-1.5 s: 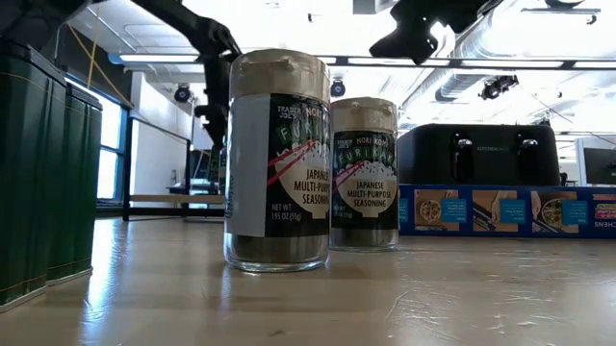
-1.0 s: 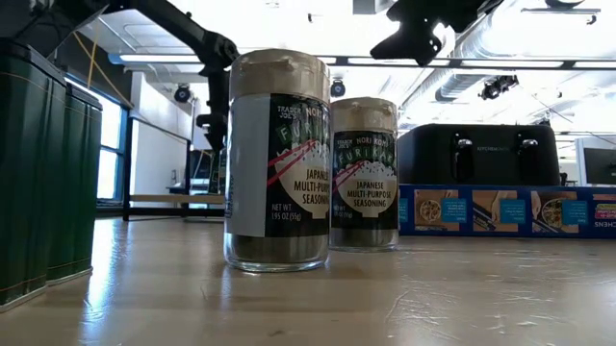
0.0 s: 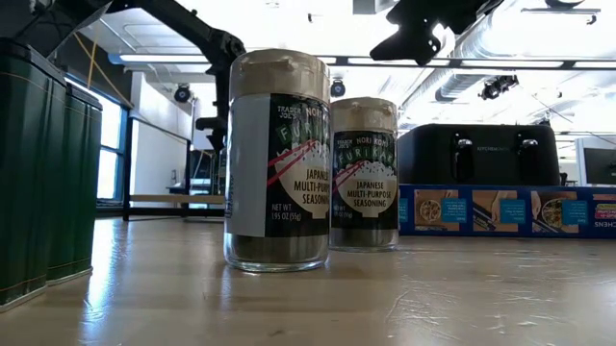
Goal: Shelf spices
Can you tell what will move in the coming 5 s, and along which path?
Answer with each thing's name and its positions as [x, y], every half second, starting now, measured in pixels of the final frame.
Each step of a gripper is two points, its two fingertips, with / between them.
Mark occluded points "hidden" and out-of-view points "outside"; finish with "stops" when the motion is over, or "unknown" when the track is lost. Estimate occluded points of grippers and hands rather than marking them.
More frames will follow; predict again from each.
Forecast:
green black pepper tin: [40, 183] [40, 183] [40, 183] [40, 183] [40, 183] [40, 183] [55, 183] [93, 183] [132, 184] [156, 185] [161, 178]
green black pepper tin: [8, 175] [8, 175] [8, 175] [8, 175] [8, 175] [8, 175] [13, 175] [28, 176] [41, 176] stops
robot's left gripper: [234, 170]/[227, 170] [235, 169]/[227, 170] [234, 168]/[225, 168] [232, 140]/[225, 141] [234, 80]/[230, 73] [210, 47]/[196, 4] [40, 100]/outside outside [107, 225]/[55, 228] [166, 173]/[118, 158] [185, 157]/[145, 144]
robot's right gripper: [387, 23]/[371, 57] [387, 24]/[371, 57] [387, 25]/[371, 57] [387, 25]/[371, 57] [396, 18]/[377, 54] [400, 5]/[376, 39] outside/[364, 26] outside/[364, 27] stops

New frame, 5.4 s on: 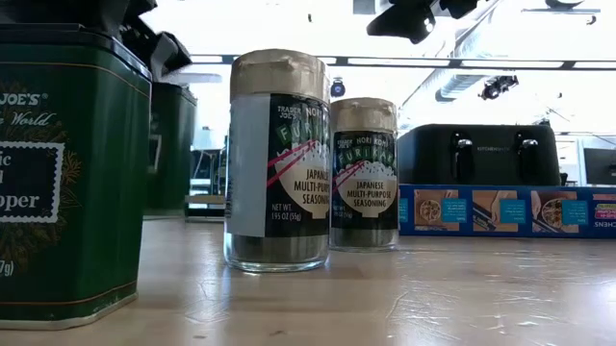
green black pepper tin: [156, 150] [185, 123] [205, 157] [216, 173] stops
robot's left gripper: [157, 128]/[136, 119] [192, 108]/[187, 109] [210, 143]/[206, 146] [219, 164]/[214, 168] [219, 165]/[211, 170] [215, 155]/[207, 164] [196, 147]/[189, 153] [203, 166]/[202, 167] [209, 170]/[208, 171] [213, 166]/[212, 166] [187, 117]/[187, 117]
robot's right gripper: [387, 0]/[366, 31] [387, 1]/[365, 30] [382, 5]/[364, 34] [375, 12]/[364, 39] stops

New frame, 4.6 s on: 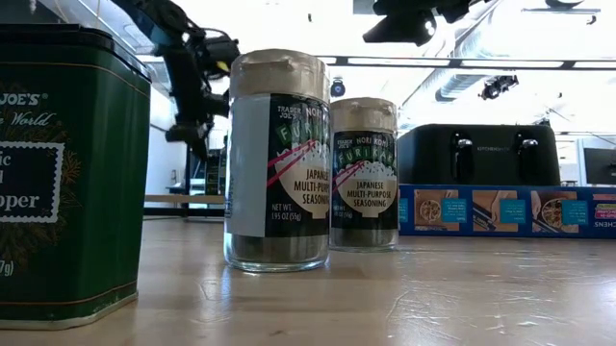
green black pepper tin: [43, 176] [43, 176] [43, 176] [43, 176] [44, 176] [48, 176] [67, 174] [85, 151] [109, 126] [158, 96] [173, 136]
robot's left gripper: [208, 160]/[207, 161] [182, 104]/[182, 104] [121, 78]/[121, 77] [19, 142]/outside outside [50, 97]/outside [117, 72]/outside [145, 114]/[22, 68] [159, 50]/[126, 20] [181, 64]/[175, 62] [194, 117]/[191, 122]
robot's right gripper: [373, 13]/[363, 39] [374, 13]/[363, 39] [372, 10]/[362, 36] [375, 2]/[365, 35] outside outside stops

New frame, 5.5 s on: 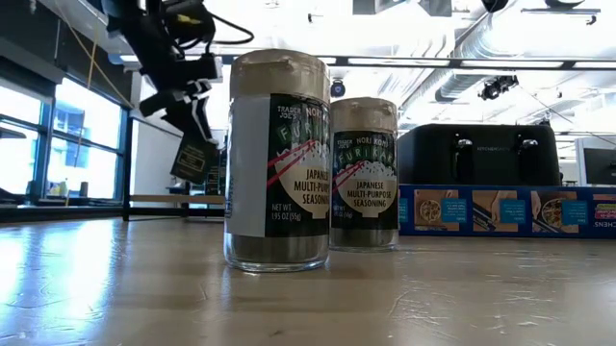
green black pepper tin: [194, 160] [198, 168] [200, 173] [200, 173] [203, 173] [207, 173] stops
furikake seasoning jar: [278, 161] [278, 161] [278, 161] [278, 161] [278, 161] [278, 161] [278, 161] [278, 161] [278, 161] [268, 161] [232, 164]
robot's left gripper: [211, 140]/[206, 144] [213, 142]/[208, 146] [214, 147]/[209, 151] [198, 140]/[198, 142] [204, 151]/[204, 152] [212, 128]/[212, 128] [208, 54]/[208, 54] outside stops
robot's right gripper: outside outside outside outside outside outside outside [296, 6]/[285, 57] [258, 29]/[274, 68] [275, 43]/[274, 46] [230, 97]/[230, 97]

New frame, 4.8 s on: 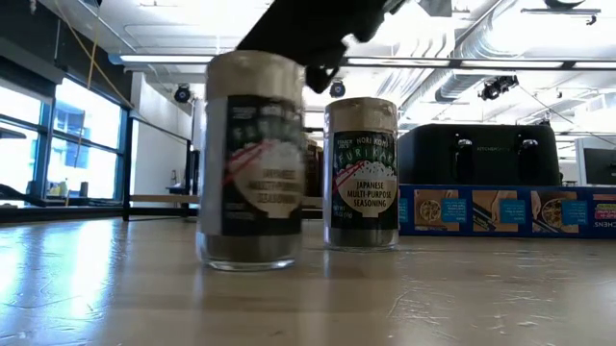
furikake seasoning jar: [252, 161] [203, 170] [173, 177] [172, 180] [172, 180] [172, 180] [172, 180] [172, 180] [176, 180] stops
robot's left gripper: outside outside outside outside outside [211, 81]/[197, 68] [214, 93]/[198, 73] [193, 128]/[169, 109] [200, 138]/[179, 130] [199, 135]/[184, 122] [199, 137]/[187, 123]
robot's right gripper: [252, 84]/[252, 84] [212, 109]/[212, 109] [165, 79]/[165, 79] outside outside outside stops

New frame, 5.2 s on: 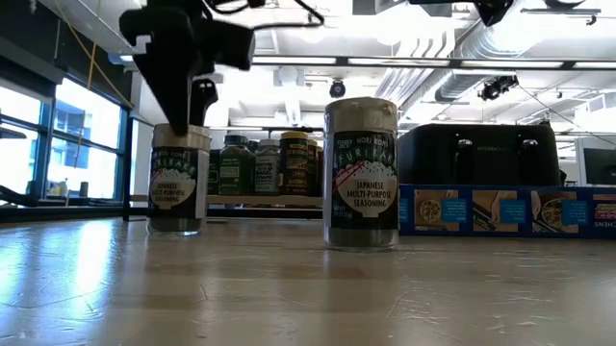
furikake seasoning jar: [179, 180] [176, 180] [178, 169] [166, 116] [161, 148] [167, 161] [171, 163] [173, 165] [177, 166] stops
robot's left gripper: [196, 148]/[183, 136] [182, 159]/[166, 148] [186, 151]/[172, 143] [162, 100]/[163, 93] [160, 128]/[161, 128] [166, 142]/[166, 144] [168, 144]/[168, 147] [172, 146]/[171, 151] [179, 142]/[175, 150] [194, 139]/[187, 148] [200, 98]/[198, 112]

